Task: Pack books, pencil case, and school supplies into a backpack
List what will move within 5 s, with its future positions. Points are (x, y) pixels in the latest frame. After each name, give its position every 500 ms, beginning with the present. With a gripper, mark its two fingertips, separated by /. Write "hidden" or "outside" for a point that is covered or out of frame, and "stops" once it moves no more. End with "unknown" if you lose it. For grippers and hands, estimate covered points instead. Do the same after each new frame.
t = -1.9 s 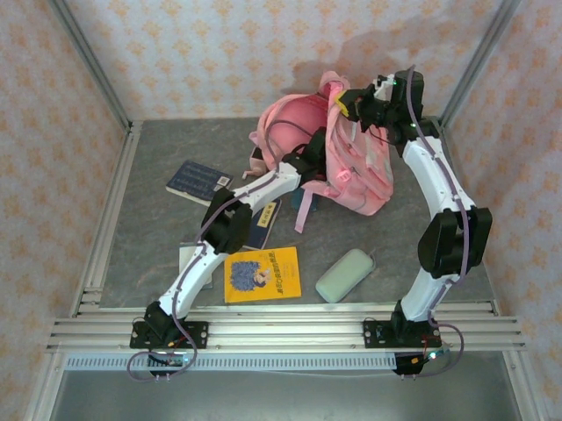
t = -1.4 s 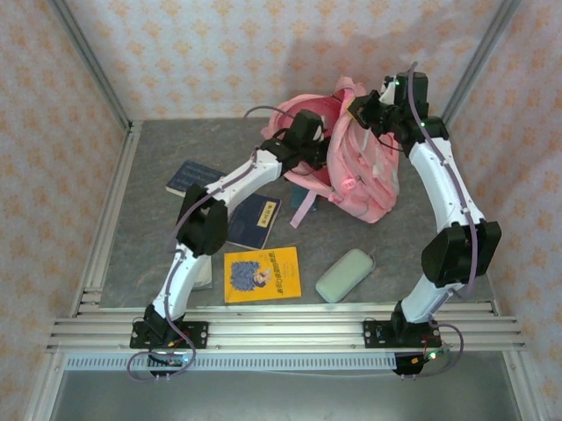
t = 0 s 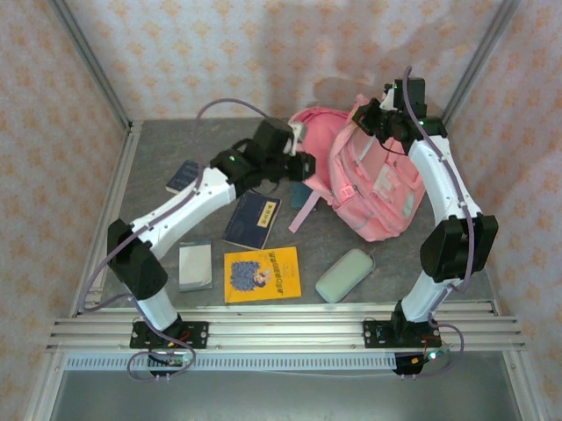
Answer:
pink backpack: (359, 171) (360, 172) (360, 172) (360, 172) (362, 174) (363, 176) (358, 178) (350, 179) (342, 172) (335, 166) (335, 164)
mint green pencil case: (344, 275) (344, 275) (344, 275) (342, 271) (334, 255) (325, 238) (318, 199) (313, 156) hidden hidden hidden
robot's left gripper: (311, 165)/(318, 166) (344, 273)/(358, 291) (337, 266)/(358, 294) (335, 265)/(355, 291) (333, 264)/(350, 283) (327, 260)/(338, 272) (296, 180)/(311, 186) (318, 164)/(332, 165) (342, 169)/(360, 165) (328, 169)/(357, 166) (317, 158)/(344, 151)
robot's right gripper: (347, 118)/(347, 118) (350, 119)/(350, 119) (352, 120)/(352, 120) (351, 121)/(351, 121) (350, 122)/(350, 122) (353, 123)/(353, 123) (351, 133)/(351, 133) (342, 137)/(342, 137) (342, 118)/(342, 118) (342, 122)/(342, 122) (346, 123)/(346, 123)

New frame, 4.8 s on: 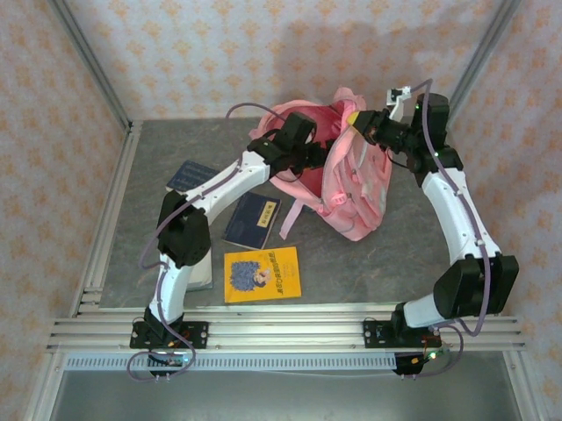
pink backpack: (330, 162) (342, 168) (355, 173) (367, 179) (370, 182) (370, 182) (370, 182) (370, 182) (369, 184) (361, 184) (353, 182)
pink crank pencil sharpener: hidden hidden hidden (259, 161) (259, 161) (259, 161) (259, 161) (259, 159) (256, 146) (303, 159) (330, 167)
robot's left gripper: (316, 161)/(344, 154) (318, 147)/(346, 142) (313, 131)/(342, 132) (258, 110)/(293, 111) (244, 135)/(275, 137) (245, 147)/(274, 150) (254, 159)/(274, 162) (256, 159)/(270, 161) (249, 141)/(265, 141) (298, 146)/(314, 146) (335, 173)/(349, 171)
robot's right gripper: (344, 123)/(344, 123) (348, 125)/(348, 125) (355, 123)/(355, 123) (362, 132)/(362, 132) (364, 135)/(364, 135) (364, 135)/(364, 135) (363, 135)/(363, 135) (362, 135)/(362, 135) (362, 139)/(362, 139) (354, 145)/(354, 145) (353, 143)/(353, 143)

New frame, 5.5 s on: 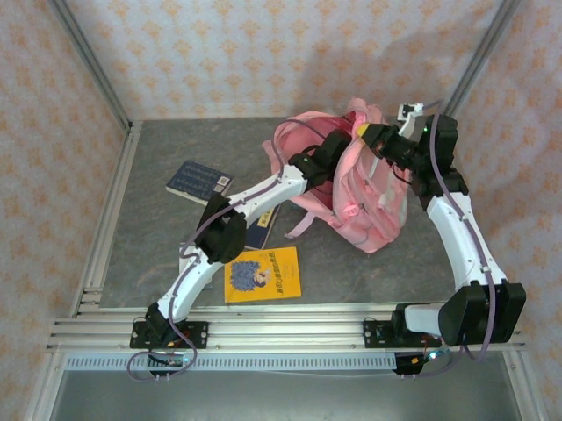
pink backpack: (343, 175) (348, 177) (361, 178) (364, 178) (366, 180) (390, 191) (409, 200) (413, 202) (411, 206) (405, 212) (402, 211)
robot's left gripper: (363, 180)/(383, 173) (354, 184)/(381, 178) (342, 171)/(370, 166) (329, 164)/(359, 162) (323, 157)/(352, 155) (331, 127)/(345, 125) (294, 146)/(323, 148) (291, 178)/(317, 181) (285, 191)/(303, 191) (292, 190)/(308, 189) (295, 191)/(305, 189)
robot's right gripper: (351, 134)/(351, 134) (354, 135)/(354, 135) (364, 137)/(364, 137) (363, 136)/(363, 136) (357, 134)/(357, 134) (362, 143)/(362, 143) (392, 144)/(392, 144) (393, 146)/(393, 146) (377, 157)/(377, 157) (338, 188)/(338, 188) (335, 191)/(335, 191)

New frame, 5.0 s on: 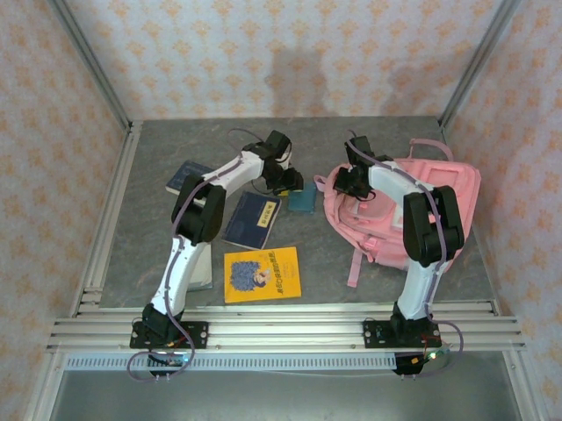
pink backpack: (402, 211) (402, 211) (402, 211) (400, 210) (394, 205) (386, 200) (374, 195) (369, 193) (364, 191) (358, 188) (357, 186)
small teal wallet: (302, 197) (308, 199) (312, 199) (309, 191) (297, 169) (298, 160) (317, 165) hidden hidden hidden hidden
robot's left gripper: (295, 191)/(305, 189) (301, 193)/(310, 190) (305, 191)/(310, 189) (306, 191)/(306, 191) (284, 167)/(284, 167) (297, 149)/(297, 149) (310, 151)/(310, 151) (339, 173)/(339, 173) (363, 175)/(363, 175) (373, 184)/(373, 184) (385, 192)/(385, 192)
robot's right gripper: (335, 191)/(335, 191) (335, 191)/(335, 191) (335, 191)/(335, 191) (338, 189)/(338, 189) (352, 163)/(352, 163) (344, 150)/(344, 150) (344, 154)/(344, 154) (343, 152)/(343, 152) (341, 150)/(341, 150) (338, 147)/(338, 147) (337, 145)/(337, 145)

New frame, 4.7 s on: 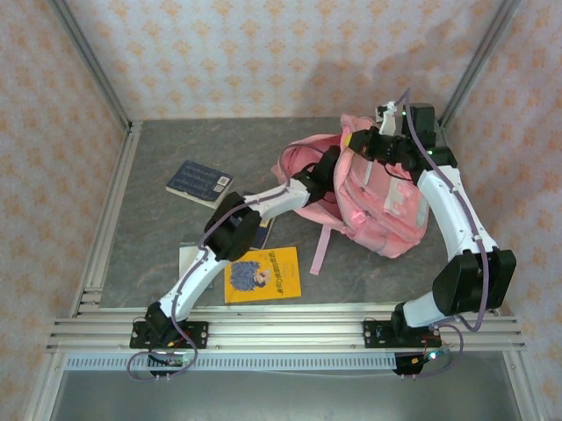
pink backpack: (356, 187) (357, 186) (354, 186) (358, 190) (363, 195) (367, 199) stops
yellow book: (262, 275) (262, 275) (262, 275) (262, 275) (262, 275) (262, 275) (262, 275) (262, 275) (266, 273) (275, 267) (279, 255)
navy book with yellow label: (252, 220) (252, 220) (252, 220) (252, 220) (252, 220) (252, 220) (252, 220) (252, 220) (252, 219) (258, 213) (267, 194)
robot's left gripper: (382, 188)/(382, 188) (380, 194)/(391, 187) (361, 202)/(380, 195) (346, 181)/(364, 173) (309, 160)/(328, 151) (257, 196)/(279, 190) (231, 244)/(252, 240) (235, 278)/(250, 278) (241, 274)/(257, 274) (254, 256)/(271, 257) (260, 235)/(277, 236)
robot's right gripper: (340, 143)/(340, 143) (338, 142)/(338, 142) (343, 141)/(343, 141) (347, 143)/(347, 143) (342, 148)/(342, 148) (317, 167)/(317, 167) (314, 165)/(332, 161) (287, 257)/(292, 254) (281, 255)/(283, 254) (287, 248)/(297, 243) (287, 251)/(300, 245)

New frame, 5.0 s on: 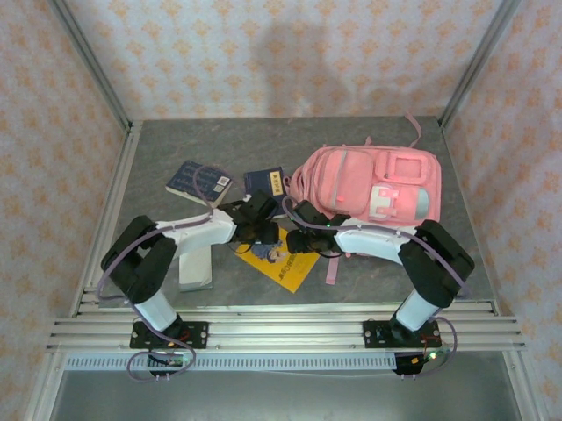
robot's left gripper: (260, 235)/(277, 236) (247, 266)/(264, 263) (252, 269)/(270, 267) (252, 264)/(270, 261) (262, 248)/(279, 246) (256, 250)/(273, 247) (256, 254)/(272, 252) (257, 255)/(266, 253) (257, 255)/(266, 253) (254, 254)/(267, 253) (249, 253)/(270, 246)
robot's right gripper: (287, 251)/(300, 245) (295, 247)/(306, 242) (291, 252)/(299, 249) (285, 269)/(294, 265) (284, 254)/(298, 250) (286, 252)/(297, 251) (286, 251)/(292, 251) (282, 250)/(289, 250) (279, 254)/(284, 255) (284, 257)/(285, 257) (289, 248)/(289, 249)

